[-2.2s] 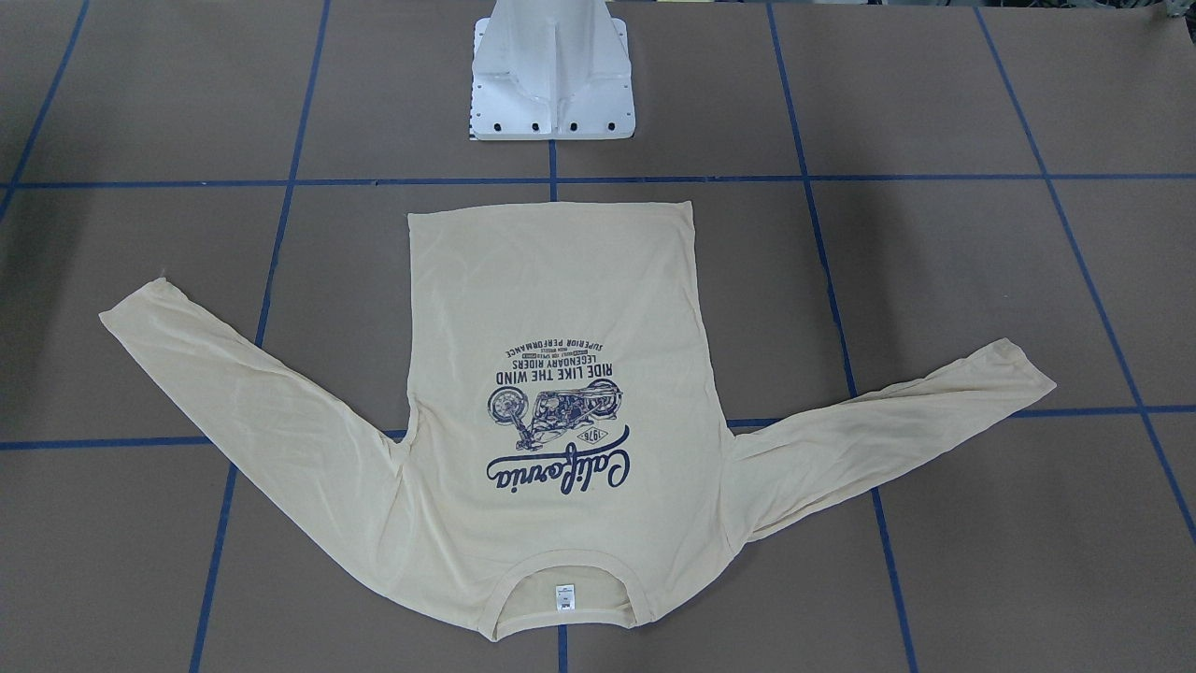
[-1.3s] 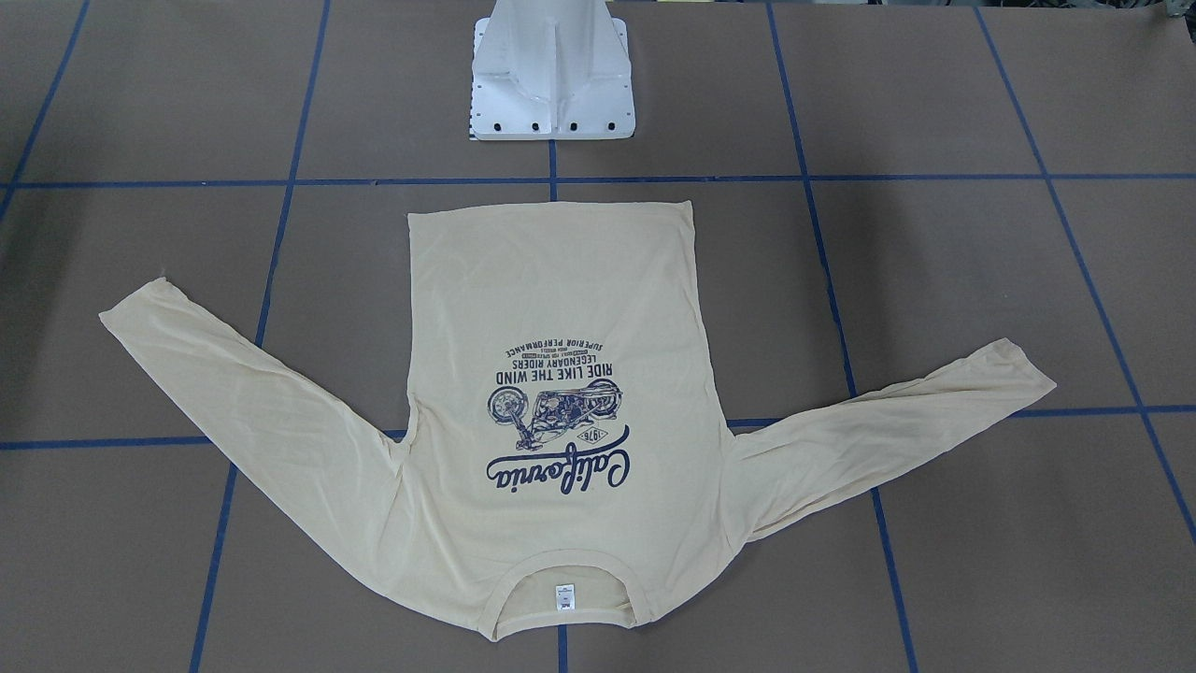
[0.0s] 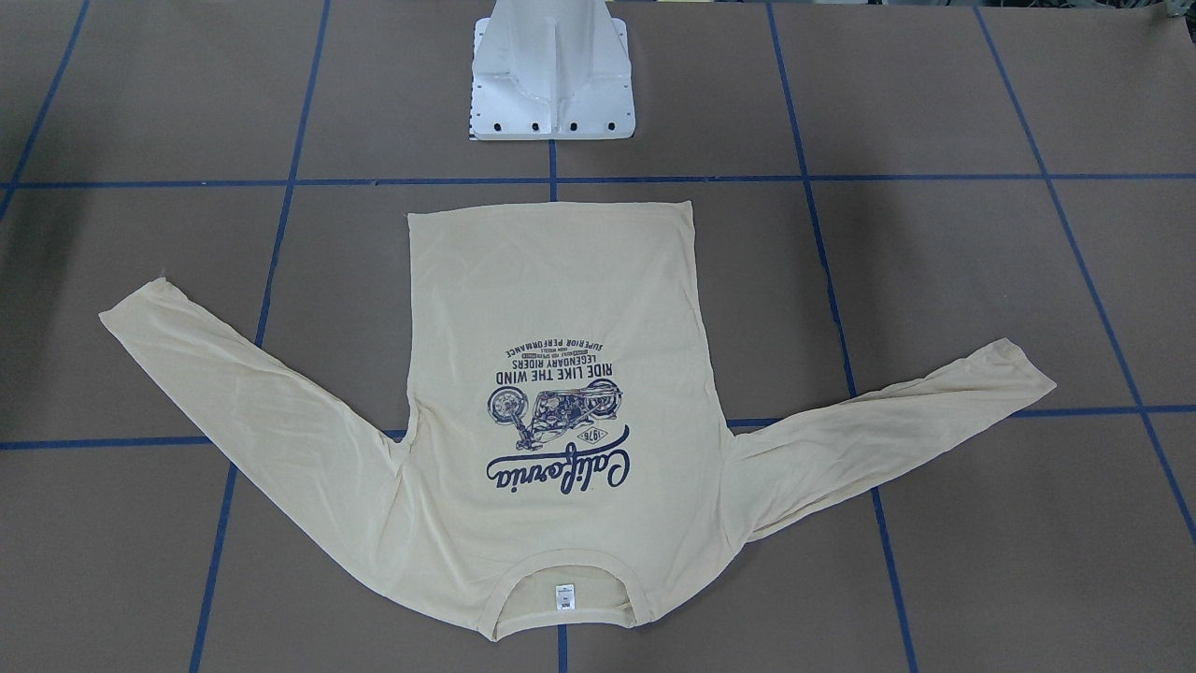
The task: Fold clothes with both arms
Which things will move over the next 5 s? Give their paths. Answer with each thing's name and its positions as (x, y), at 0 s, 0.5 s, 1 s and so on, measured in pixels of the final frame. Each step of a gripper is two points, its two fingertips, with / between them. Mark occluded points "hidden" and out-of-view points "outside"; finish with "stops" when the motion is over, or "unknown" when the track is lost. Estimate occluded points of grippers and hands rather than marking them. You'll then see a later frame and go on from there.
robot's right gripper: outside outside (111, 328)/(53, 330) (138, 308)/(84, 312) (137, 310)/(102, 312) (122, 311)/(106, 312) (105, 312)/(104, 312) (109, 321)/(74, 321) (117, 320)/(72, 320) (121, 318)/(80, 318) (112, 318)/(103, 318)

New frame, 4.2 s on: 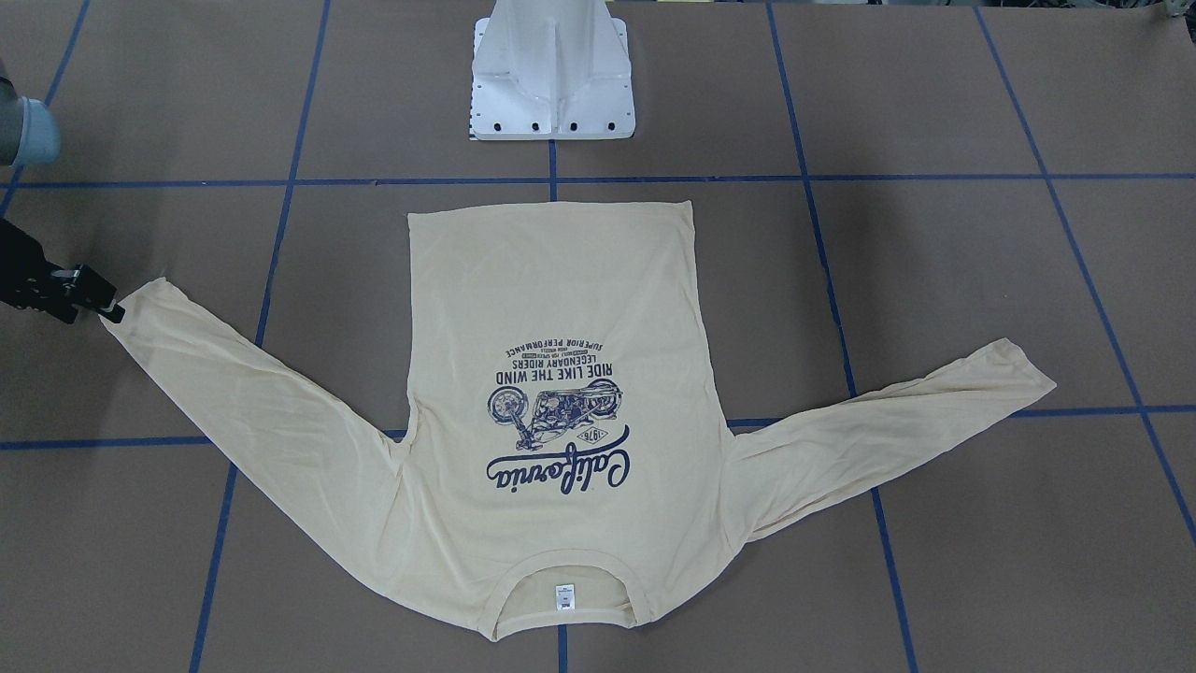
cream long-sleeve printed shirt: (551, 428) (551, 428) (551, 428) (553, 429) (570, 434) (583, 437) (592, 436) (600, 436) stops
robot's left gripper: outside outside outside outside outside outside outside outside (1189, 297)/(1125, 269) (1145, 333)/(1083, 311) (1113, 381)/(1060, 365)
robot's right gripper: (120, 319)/(76, 319) (120, 318)/(82, 318) (113, 313)/(113, 313) (149, 338)/(149, 338) (328, 389)/(328, 389) (564, 433)/(564, 433) (711, 434)/(711, 434) (745, 439)/(743, 439) (794, 445)/(743, 442) (767, 439)/(682, 429) (505, 416)/(435, 404)

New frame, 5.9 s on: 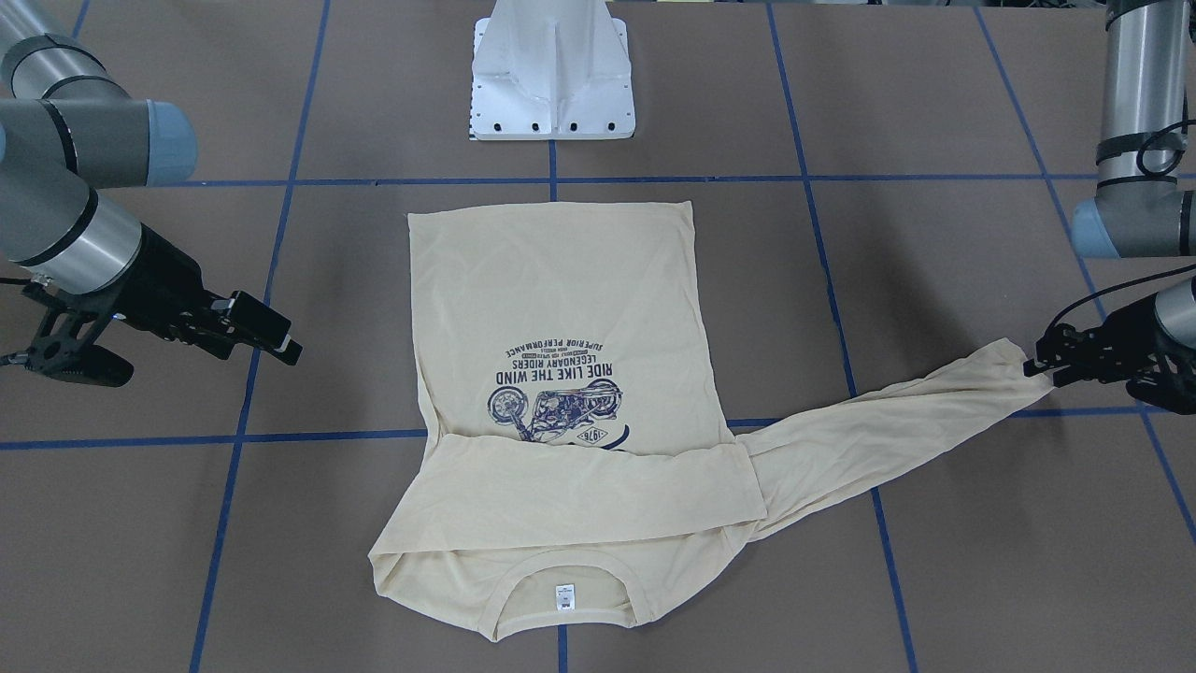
robot's left gripper: (1054, 381)/(1024, 371) (1052, 384)/(1023, 374) (1066, 391)/(1036, 381) (1071, 392)/(1040, 383) (1069, 391)/(1040, 382) (1066, 390)/(1041, 383) (1061, 388)/(1043, 383) (1048, 383)/(1048, 383) (1025, 367)/(1025, 367) (996, 363)/(996, 362) (919, 371)/(919, 371)
robot's right gripper: (296, 358)/(234, 353) (304, 357)/(241, 353) (311, 358)/(248, 354) (312, 358)/(249, 354) (311, 359)/(248, 355) (311, 359)/(247, 354) (311, 359)/(248, 354) (312, 359)/(249, 354) (312, 359)/(248, 354) (306, 356)/(243, 351) (239, 356)/(178, 349)

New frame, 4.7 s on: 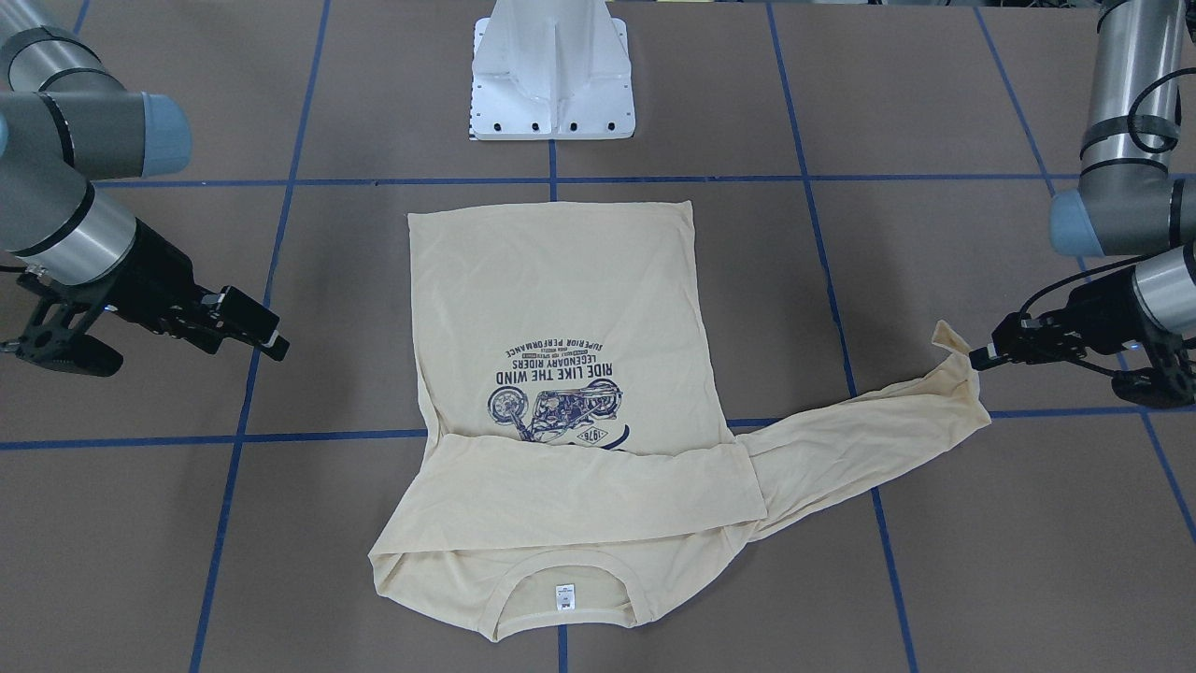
cream long-sleeve printed shirt: (600, 432) (589, 432) (581, 430) (572, 429) stops
robot's left gripper: (970, 364)/(969, 364) (834, 378)/(834, 378) (613, 382)/(612, 382) (449, 398)/(448, 398) (425, 424)/(418, 424) (486, 383)/(422, 387) (637, 336)/(582, 328) (696, 333)/(642, 321) stops
robot's right gripper: (282, 354)/(221, 349) (190, 358)/(130, 349) (96, 361)/(36, 350) (57, 363)/outside (56, 368)/outside (119, 351)/(61, 337) (336, 273)/(285, 259) (423, 224)/(379, 211) (435, 229)/(393, 214) stops

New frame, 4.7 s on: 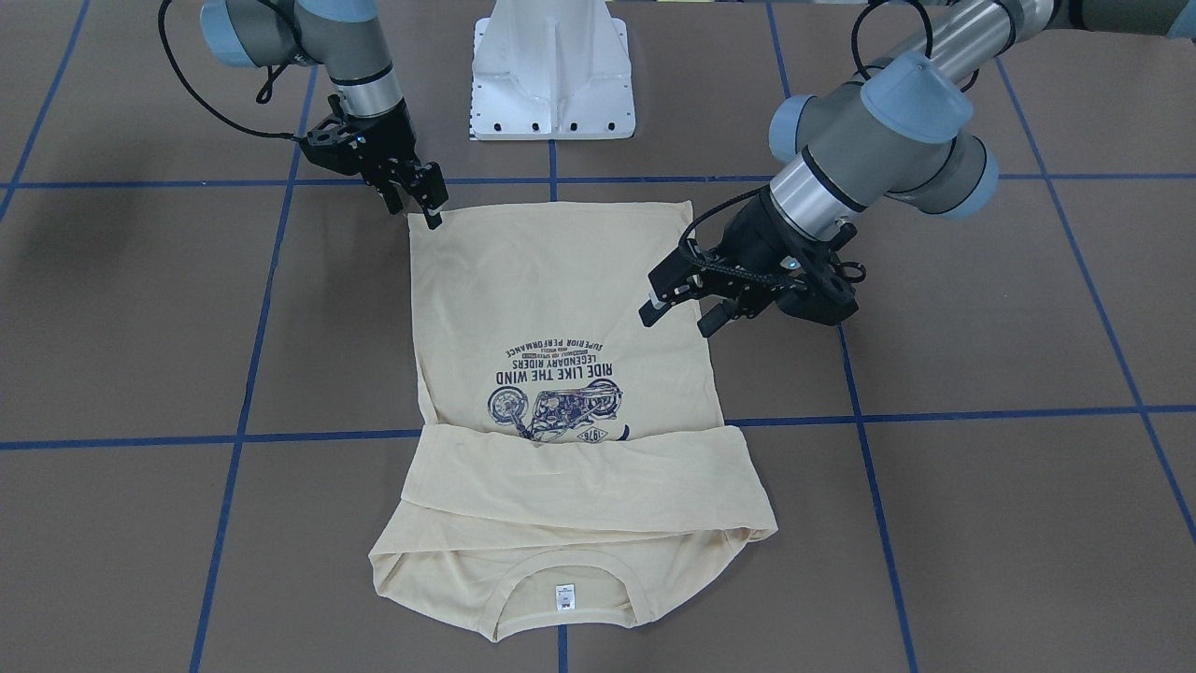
robot's left gripper: (698, 333)/(645, 322) (698, 334)/(645, 323) (698, 334)/(644, 323) (698, 333)/(645, 323) (698, 333)/(645, 324) (714, 333)/(664, 328) (743, 276)/(700, 276) (711, 212)/(671, 220) (697, 193)/(665, 203) stops
robot's right gripper: (435, 228)/(399, 214) (436, 226)/(400, 212) (433, 226)/(404, 214) (429, 223)/(409, 215) (416, 219)/(416, 219) (410, 209)/(410, 209) (405, 189)/(405, 189) (405, 180)/(405, 180) stops

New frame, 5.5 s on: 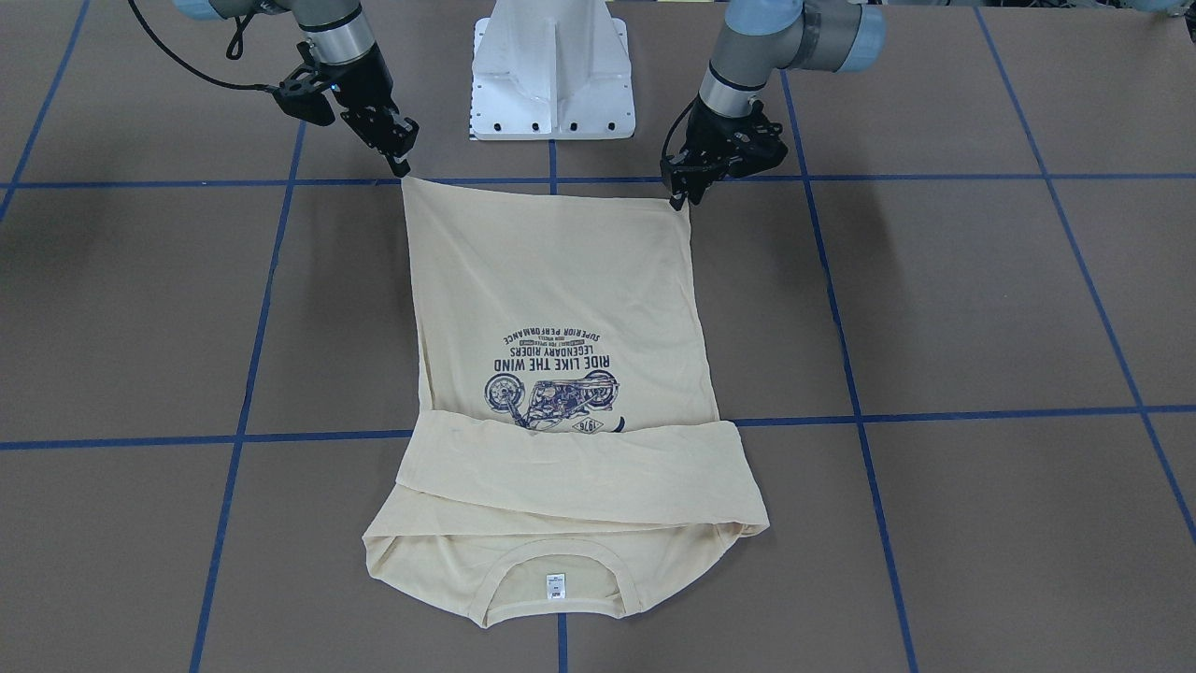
cream long-sleeve printed shirt: (561, 415) (553, 391) (544, 368) (541, 365) (539, 371) (538, 384) (537, 407) (539, 419) (542, 425) stops
robot's left gripper: (692, 203)/(673, 209) (681, 202)/(679, 203) (668, 165)/(667, 165) (659, 130)/(659, 130) (649, 160)/(648, 160) (705, 293)/(705, 293) (721, 389)/(720, 389) (731, 469)/(731, 469) (733, 497)/(733, 498) (733, 497)/(730, 498) (742, 494)/(718, 499)
robot's right gripper: (404, 175)/(404, 175) (404, 175)/(404, 175) (408, 139)/(408, 139) (399, 100)/(399, 100) (384, 155)/(384, 155) (343, 278)/(343, 278) (331, 394)/(331, 394) (354, 469)/(354, 469) (354, 490)/(354, 490) (354, 494)/(353, 493) (377, 504)/(341, 488)

